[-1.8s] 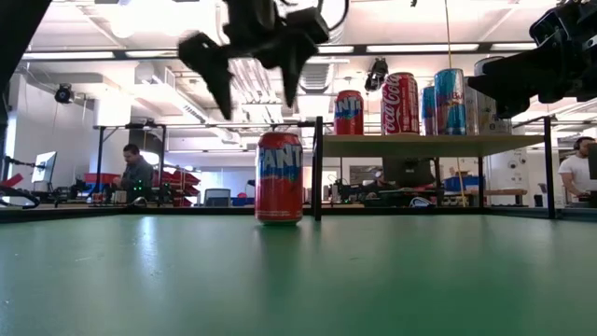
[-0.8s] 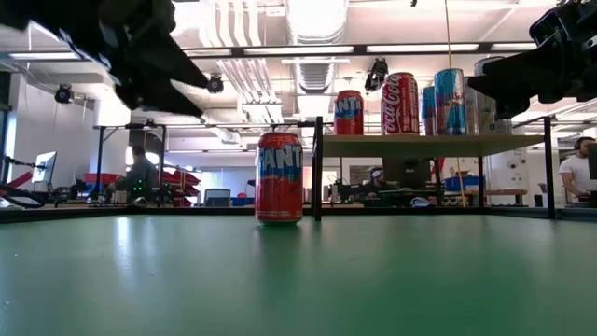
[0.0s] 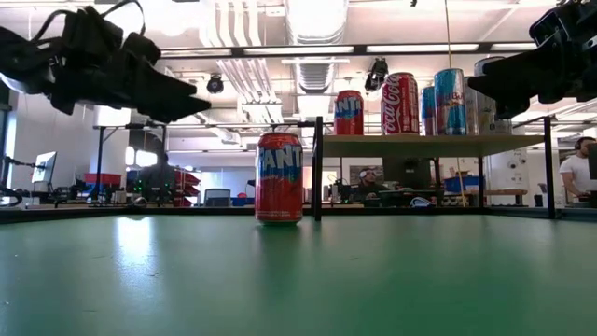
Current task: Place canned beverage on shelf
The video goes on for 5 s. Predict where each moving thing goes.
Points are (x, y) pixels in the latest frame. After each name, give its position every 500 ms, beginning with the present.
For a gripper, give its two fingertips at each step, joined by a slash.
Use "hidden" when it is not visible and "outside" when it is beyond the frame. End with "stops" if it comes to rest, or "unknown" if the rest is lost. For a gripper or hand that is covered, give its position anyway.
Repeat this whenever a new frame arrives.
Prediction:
robot's left gripper: (210, 106)/(197, 96) (217, 114)/(220, 101) (222, 82)/(228, 67) (171, 57)/(171, 40) (159, 81)/(157, 66) (161, 87)/(158, 72) (162, 90)/(159, 75) (162, 91)/(160, 76) (162, 91)/(160, 76) (163, 93)/(161, 79) (164, 95)/(162, 82)
robot's right gripper: (475, 113)/(463, 120) (475, 113)/(463, 120) (475, 113)/(462, 120) (475, 114)/(462, 121) (475, 114)/(462, 121) (475, 115)/(462, 121) (459, 89)/(457, 103) (441, 117)/(447, 130) (387, 95)/(399, 108) (392, 107)/(412, 119) (409, 88)/(433, 96)

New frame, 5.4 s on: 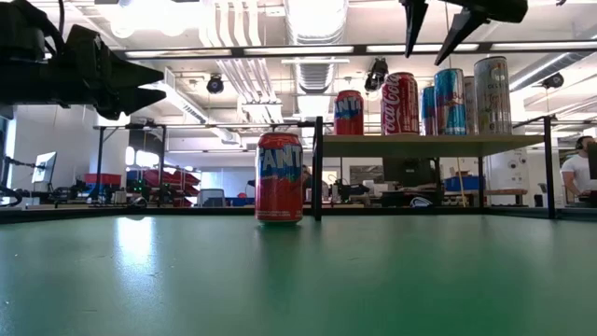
robot's right gripper: (403, 81)/(429, 90) (393, 87)/(428, 97) (382, 78)/(424, 91) (377, 102)/(418, 110) (380, 109)/(414, 116) (385, 111)/(409, 115) (380, 112)/(413, 117) (377, 108)/(418, 115) (374, 118)/(413, 122) (381, 117)/(414, 122) (378, 114)/(409, 117)

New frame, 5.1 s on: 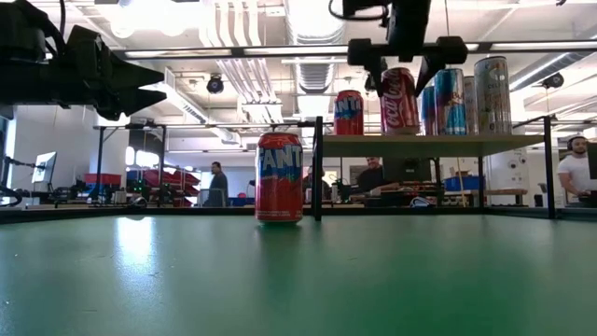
red Fanta can: (279, 178) (279, 178) (279, 178) (279, 178) (279, 178) (279, 178) (279, 178) (279, 178) (279, 178) (304, 141) (334, 93)
robot's right gripper: (378, 111)/(410, 115) (382, 109)/(413, 111) (383, 117)/(415, 119) (383, 122)/(425, 124) (380, 122)/(430, 130) (299, 111)/(346, 130) (242, 127)/(289, 143) (242, 152)/(291, 161) (243, 175)/(293, 182) (250, 183)/(287, 190) (301, 118)/(340, 126)

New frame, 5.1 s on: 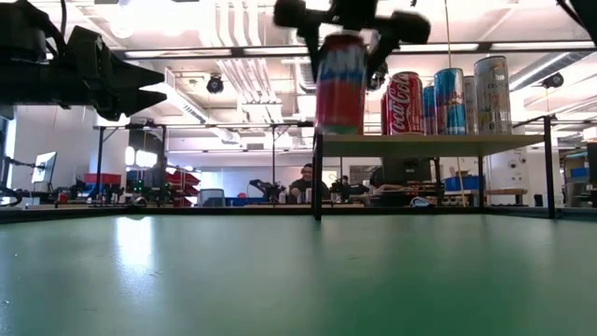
red Fanta can: (340, 84) (347, 92) (353, 99) (354, 105) stops
robot's right gripper: (313, 103)/(351, 112) (335, 94)/(368, 100) (335, 110)/(367, 114) (335, 120)/(366, 124) (335, 120)/(367, 124) (330, 120)/(369, 124) (332, 113)/(378, 118) (352, 70)/(405, 93) (401, 109)/(435, 142) (396, 110)/(406, 142) (406, 96)/(411, 120)

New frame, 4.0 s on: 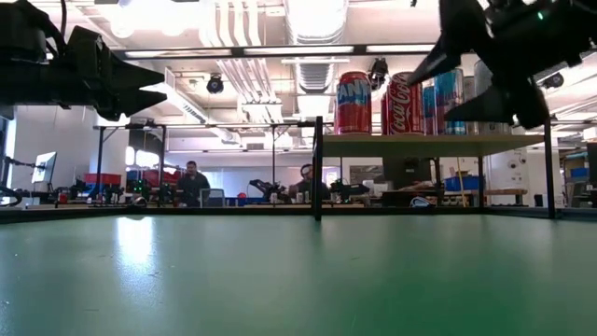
robot's right gripper: (401, 109)/(435, 142) (396, 110)/(406, 142) (406, 96)/(411, 120) (441, 126)/(447, 153) (456, 113)/(449, 139) (465, 108)/(449, 135) (461, 114)/(448, 139) stops

